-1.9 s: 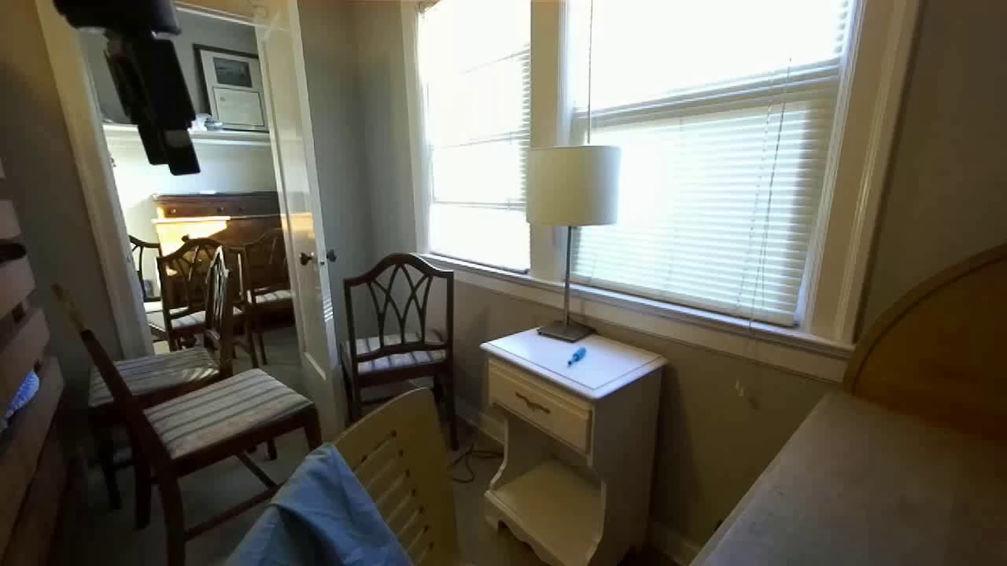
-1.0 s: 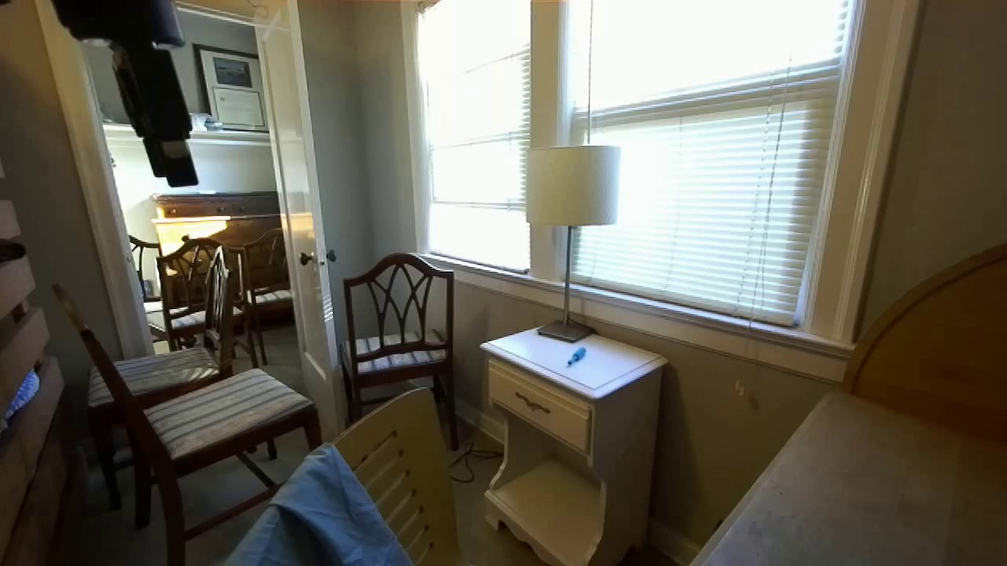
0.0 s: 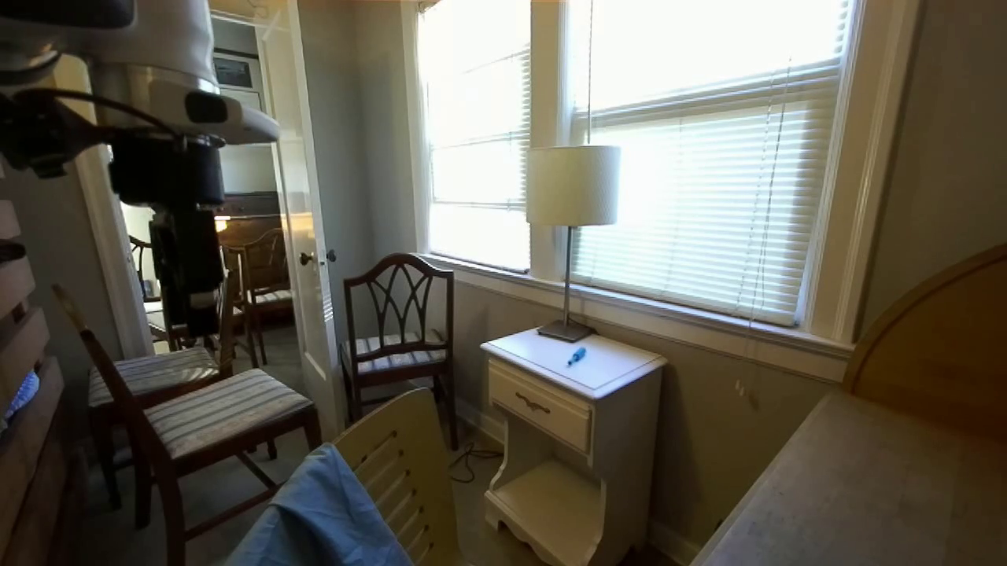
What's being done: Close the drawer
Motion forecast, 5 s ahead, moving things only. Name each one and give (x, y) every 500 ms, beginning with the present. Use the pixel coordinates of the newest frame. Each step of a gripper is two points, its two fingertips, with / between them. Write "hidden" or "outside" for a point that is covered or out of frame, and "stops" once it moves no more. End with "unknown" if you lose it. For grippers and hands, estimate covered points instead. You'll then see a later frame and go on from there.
gripper: (206, 334)/(187, 324) (207, 369)/(190, 355) (237, 405)/(214, 394) (215, 564)/(202, 528) outside outside outside outside outside outside outside

